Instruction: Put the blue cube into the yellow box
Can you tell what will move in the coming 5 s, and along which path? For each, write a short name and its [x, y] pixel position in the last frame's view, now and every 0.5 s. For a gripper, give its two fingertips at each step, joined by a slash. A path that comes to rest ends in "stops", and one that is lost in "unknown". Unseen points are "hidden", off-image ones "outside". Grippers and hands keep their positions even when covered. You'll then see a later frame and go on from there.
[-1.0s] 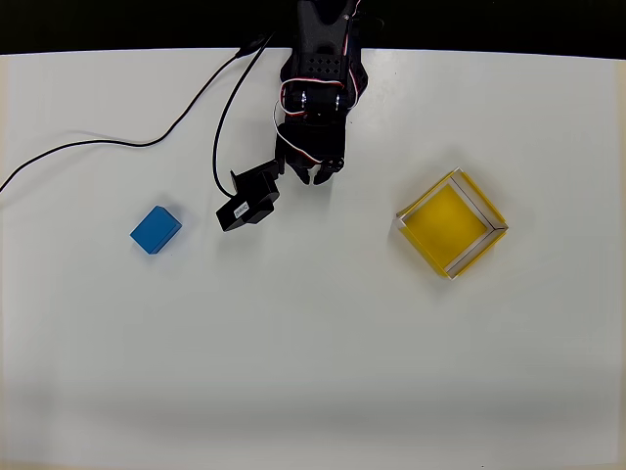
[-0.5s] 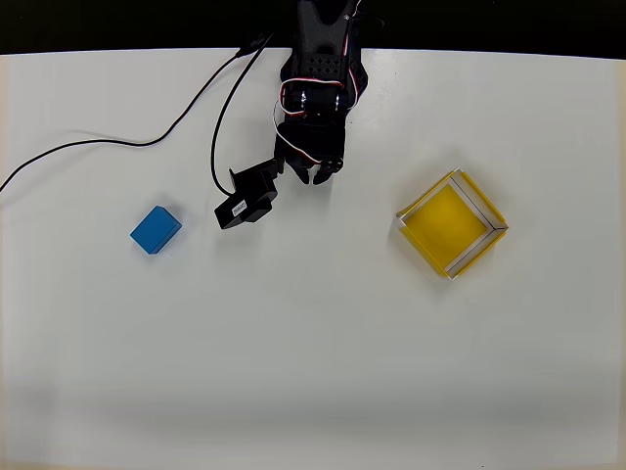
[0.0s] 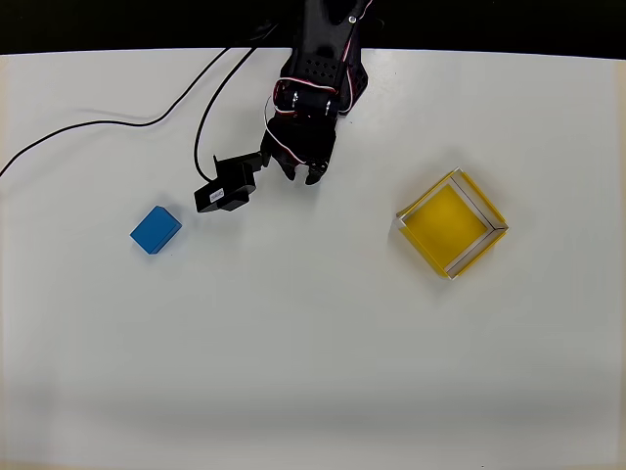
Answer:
blue cube: [156, 230] [156, 230] [156, 230] [156, 230] [154, 228] [147, 223] [147, 228] [196, 296] [310, 261] [408, 234] [438, 235]
gripper: [295, 180]/[302, 181] [214, 189]/[258, 220] [140, 205]/[180, 249] [136, 209]/[172, 252] [134, 212]/[164, 253] [130, 216]/[147, 243] [133, 226]/[147, 247] [172, 299]/[199, 315] [319, 288]/[351, 289] [398, 246]/[428, 242] [433, 241]/[461, 236]

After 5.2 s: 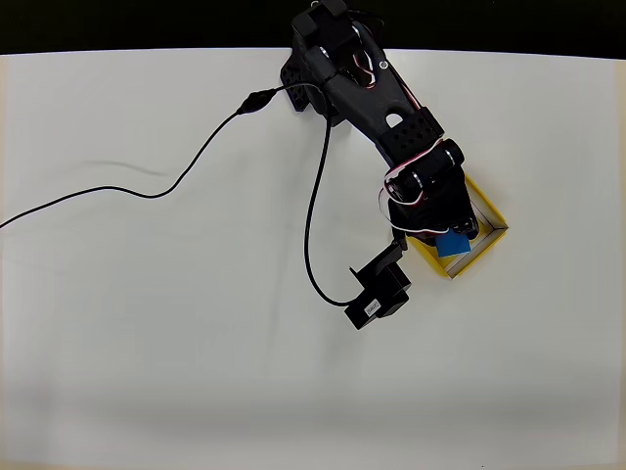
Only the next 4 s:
blue cube: [450, 235] [457, 233] [465, 232] [472, 226] stops
gripper: [436, 245]/[464, 240] [443, 242]/[470, 237] [434, 238]/[460, 234] [429, 246]/[471, 239] [347, 296]/[358, 295] [308, 243]/[308, 243] [305, 207]/[305, 207] [308, 182]/[308, 182] [308, 182]/[308, 182]

